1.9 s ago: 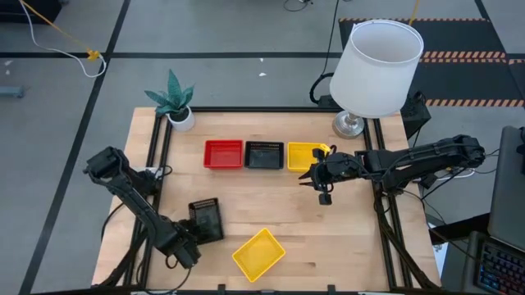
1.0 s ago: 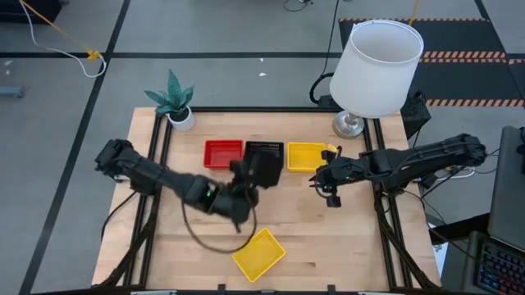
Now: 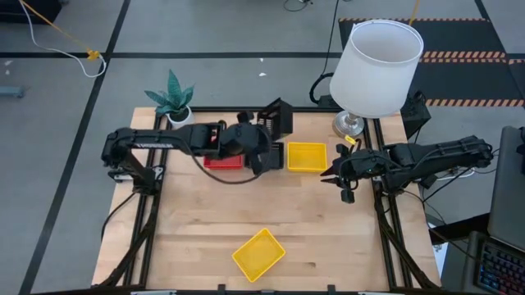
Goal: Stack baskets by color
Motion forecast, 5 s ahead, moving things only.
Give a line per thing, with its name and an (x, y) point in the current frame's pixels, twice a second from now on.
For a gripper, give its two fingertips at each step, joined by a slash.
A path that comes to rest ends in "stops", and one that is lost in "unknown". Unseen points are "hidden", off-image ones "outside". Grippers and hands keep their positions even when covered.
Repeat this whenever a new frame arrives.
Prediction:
black plastic basket: (275, 121) (272, 129) (270, 137) (266, 145) (265, 145) (264, 145) (265, 146) (264, 147) (264, 148) (265, 153) (264, 153)
robot's left gripper: (273, 137)/(274, 138) (265, 149)/(265, 150) (265, 152)/(265, 152) (266, 157)/(266, 158) (262, 158)/(262, 159) (262, 158)/(262, 159) (261, 156)/(261, 158) (261, 156)/(261, 158) (262, 159)/(262, 161) (263, 157)/(263, 166) (262, 170)/(262, 177)
robot's right gripper: (321, 180)/(320, 176) (321, 180)/(321, 176) (320, 178)/(320, 174) (320, 178)/(320, 173) (320, 178)/(320, 173) (320, 178)/(320, 173) (320, 178)/(320, 173) (320, 178)/(320, 173) (320, 178)/(320, 173) (320, 178)/(320, 173) (296, 179)/(297, 175)

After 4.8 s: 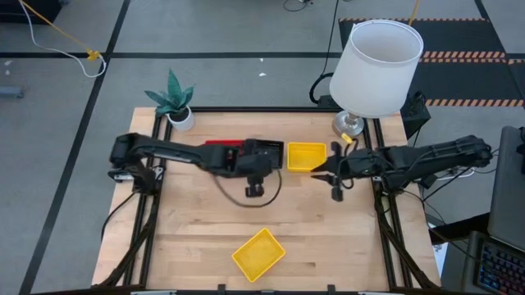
robot's left gripper: (264, 162)/(265, 172) (243, 163)/(244, 169) (229, 163)/(231, 168) (230, 164)/(231, 170) (230, 164)/(231, 170) (230, 164)/(231, 170) (230, 164)/(232, 169) (231, 163)/(232, 169) (232, 162)/(233, 168) stops
robot's right gripper: (312, 176)/(312, 172) (279, 174)/(280, 170) (272, 173)/(272, 173) (275, 170)/(275, 170) (277, 168)/(277, 168) (281, 167)/(281, 167) (286, 216)/(285, 215) (280, 253)/(277, 247) (280, 263)/(275, 254) stops

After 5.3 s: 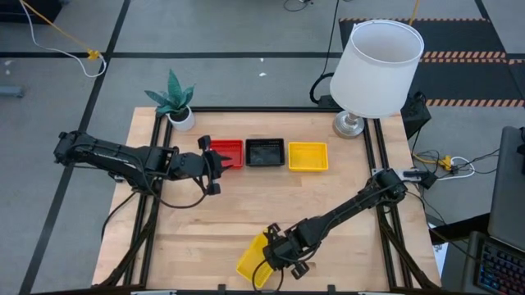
yellow plastic basket: (261, 260) (257, 257) (253, 253) (253, 253) (253, 248) (262, 230) (277, 206) (293, 177) (302, 150) (304, 144) (305, 147)
robot's right gripper: (279, 259)/(275, 254) (277, 259)/(271, 251) (276, 261)/(270, 253) (273, 255)/(271, 251) (273, 251)/(272, 251) (281, 237)/(281, 236) (294, 214)/(294, 213) (309, 193)/(309, 193) (316, 164)/(316, 164) stops

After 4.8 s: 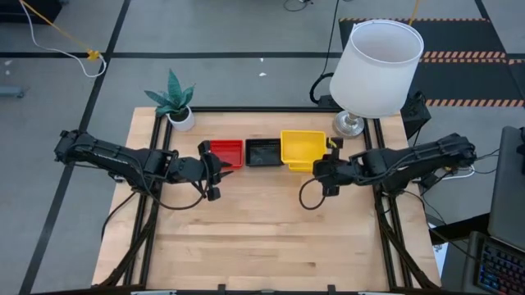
robot's left gripper: (232, 165)/(234, 171) (232, 165)/(234, 171) (232, 165)/(234, 171) (233, 165)/(234, 171) (233, 165)/(234, 171) (233, 165)/(234, 171) (233, 165)/(234, 171) (236, 165)/(237, 171) (234, 174)/(234, 174) (226, 179)/(226, 179) (221, 183)/(221, 183)
robot's right gripper: (315, 161)/(315, 160) (318, 161)/(318, 161) (321, 163)/(321, 163) (321, 162)/(321, 162) (319, 163)/(319, 163) (318, 165)/(319, 160) (314, 173)/(314, 165) (309, 181)/(309, 179) (316, 185)/(316, 184) (320, 191)/(320, 190) (325, 190)/(325, 189)

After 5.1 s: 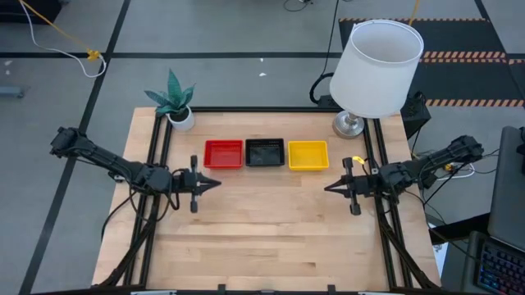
robot's left gripper: (221, 184)/(221, 184) (220, 186)/(220, 187) (219, 189)/(219, 189) (215, 191)/(215, 191) (210, 194)/(210, 194) (207, 193)/(207, 193) stops
robot's right gripper: (325, 189)/(325, 189) (327, 194)/(327, 194) (329, 192)/(329, 192) (330, 192)/(330, 192) (331, 191)/(331, 191) (332, 185)/(332, 185) (331, 185)/(331, 185) (328, 176)/(328, 176) stops

